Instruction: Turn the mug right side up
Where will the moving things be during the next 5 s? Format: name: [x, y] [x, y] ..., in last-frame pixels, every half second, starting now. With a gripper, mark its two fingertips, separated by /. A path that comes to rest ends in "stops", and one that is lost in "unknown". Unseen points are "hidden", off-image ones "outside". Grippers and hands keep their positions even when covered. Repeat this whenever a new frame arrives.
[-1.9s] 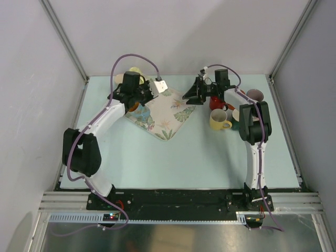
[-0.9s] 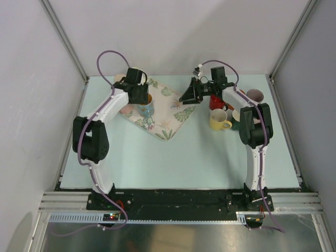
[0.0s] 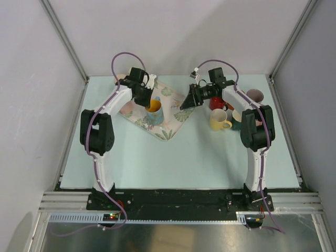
blue mug with orange interior: [155, 112] [161, 122] [161, 122] [162, 123] [161, 121] [181, 115] [225, 126] [254, 137] [259, 138] [258, 136] [258, 140]
robot's left gripper: [149, 106]/[149, 107] [159, 110]/[161, 114] [154, 90]/[161, 99] [126, 90]/[138, 96] [126, 96]/[137, 102] [129, 95]/[139, 100] [131, 96]/[141, 100] stops
robot's right gripper: [180, 109]/[183, 108] [182, 114]/[184, 109] [180, 120]/[178, 108] [171, 127]/[168, 117] [171, 124]/[170, 121] [186, 124]/[186, 121] [234, 136]/[235, 134] [262, 150]/[264, 148] [264, 150]/[267, 149] [263, 148]/[266, 147] [263, 153]/[266, 151]

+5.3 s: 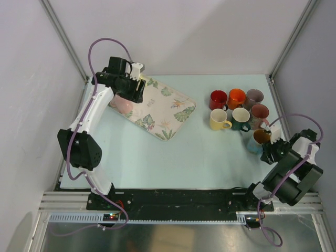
light pink mug: [123, 103] [123, 103] [123, 103] [131, 105] [141, 105] [144, 103] [147, 104] [151, 104] [154, 104] [158, 103] [161, 101]
robot's left gripper: [131, 96]/[142, 101] [108, 80]/[125, 83] [106, 89]/[120, 88] [119, 101]/[131, 99] [149, 107]/[160, 106] [132, 92]/[144, 95] [134, 94]/[144, 100] [147, 106]/[156, 111] [143, 110]/[151, 112] [153, 111]/[154, 111] [158, 112]/[159, 112]
robot's right gripper: [261, 158]/[269, 154] [262, 143]/[275, 136] [238, 127]/[248, 118] [233, 126]/[244, 117] [233, 125]/[243, 116] [232, 126]/[242, 116] [230, 126]/[241, 117] [230, 125]/[240, 116] [227, 127]/[237, 118] [220, 123]/[230, 115] [191, 100]/[200, 100]

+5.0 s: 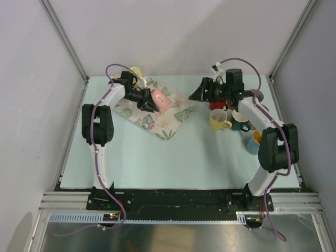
light pink mug: [162, 101] [158, 98] [158, 95] [156, 90] [160, 90] [179, 109] [191, 126] [200, 140] [199, 141] [196, 138] [195, 138]
robot's left gripper: [157, 111]/[159, 111] [157, 107]/[157, 106] [158, 106]/[158, 105] [157, 105]/[158, 103] [159, 111]/[162, 103] [152, 108]/[156, 102] [149, 106]/[154, 100] stops
robot's right gripper: [189, 98]/[198, 99] [168, 94]/[176, 98] [162, 96]/[167, 99] [161, 92]/[161, 92] [163, 92]/[163, 92] [185, 111]/[185, 111] [200, 139]/[200, 139] [202, 143]/[203, 139] [202, 141]/[203, 134] [196, 139]/[197, 133] [198, 136]/[201, 127]

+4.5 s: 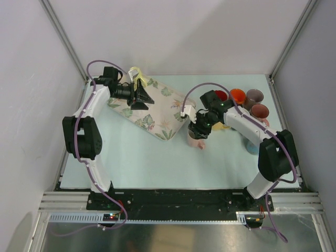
light pink mug: [195, 138] [195, 138] [195, 138] [194, 136] [212, 140] [232, 143] [238, 142] [241, 142] stops
robot's left gripper: [148, 108]/[154, 103] [148, 108]/[154, 102] [149, 108]/[154, 103] [148, 109]/[154, 103] [150, 110]/[156, 105] [155, 112]/[161, 107] [156, 112]/[162, 108] [157, 113]/[163, 108] [145, 90]/[155, 91] [113, 77]/[128, 77] [115, 77]/[128, 77]
robot's right gripper: [196, 139]/[197, 132] [198, 137]/[201, 127] [200, 147]/[207, 139] [201, 141]/[202, 140] [226, 149]/[227, 148] [240, 153]/[241, 152] [244, 152]/[246, 151] [247, 154]/[251, 153] [245, 147]/[256, 142] [229, 136]/[240, 130] [226, 137]/[237, 132]

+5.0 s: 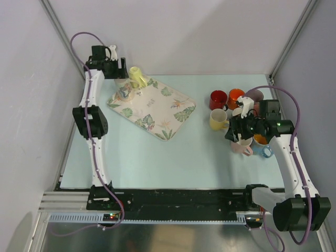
cream patterned mug: [124, 88] [126, 90] [138, 102] [153, 112] [152, 115] [151, 115] [152, 116] [156, 115] [158, 113] [161, 112] [157, 118]
robot's left gripper: [115, 77]/[128, 77] [118, 80]/[130, 80] [125, 92]/[136, 94] [146, 99]/[156, 103] [145, 101]/[155, 104] [139, 94]/[150, 97] [122, 94]/[134, 101] [131, 110]/[140, 124] [147, 118]/[151, 132] [152, 110]/[152, 110] [149, 107]/[149, 107]
robot's right gripper: [226, 136]/[237, 132] [222, 136]/[232, 131] [214, 126]/[224, 120] [190, 128]/[196, 117] [171, 120]/[174, 109] [161, 124]/[163, 114] [161, 123]/[162, 120] [163, 125]/[164, 124] [161, 125]/[161, 125] [164, 123]/[165, 125] [174, 101]/[177, 101]

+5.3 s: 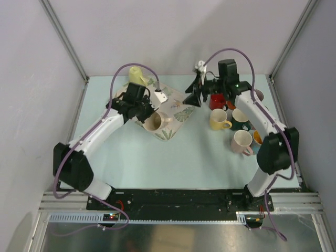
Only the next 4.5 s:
cream patterned mug: [155, 121] [159, 124] [175, 131] [195, 139] [210, 141] [215, 137] [218, 138] [221, 140] stops
robot's left gripper: [149, 115]/[149, 115] [154, 118]/[155, 118] [153, 117]/[158, 121] [143, 110]/[154, 115] [144, 108]/[155, 113] [145, 108]/[156, 113] [146, 108]/[156, 113] [143, 97]/[155, 102] [124, 67]/[140, 71] [126, 62]/[140, 65]
robot's right gripper: [182, 102]/[185, 92] [173, 125]/[171, 113] [176, 129]/[176, 126] [206, 145]/[206, 142] [220, 148]/[221, 146] [224, 143]/[225, 140] [225, 152]/[228, 146] [230, 154]/[236, 141] [227, 141]/[237, 127] [225, 136]/[235, 125]

